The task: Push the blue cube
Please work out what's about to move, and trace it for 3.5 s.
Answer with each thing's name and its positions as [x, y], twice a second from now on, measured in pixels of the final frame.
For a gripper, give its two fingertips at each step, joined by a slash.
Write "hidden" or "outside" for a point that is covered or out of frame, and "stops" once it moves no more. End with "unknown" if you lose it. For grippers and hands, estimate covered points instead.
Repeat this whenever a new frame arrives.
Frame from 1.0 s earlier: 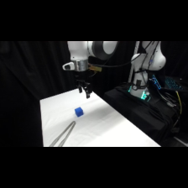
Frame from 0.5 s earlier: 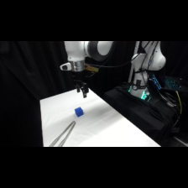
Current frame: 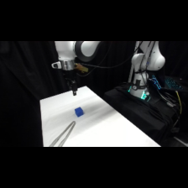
black two-finger gripper: [75, 95]/[70, 90] [72, 97]/[70, 94] [73, 102]/[73, 101] [75, 104]/[74, 103] [76, 106]/[76, 106] [77, 106]/[76, 105] [77, 97]/[74, 94] [76, 90]/[72, 86]

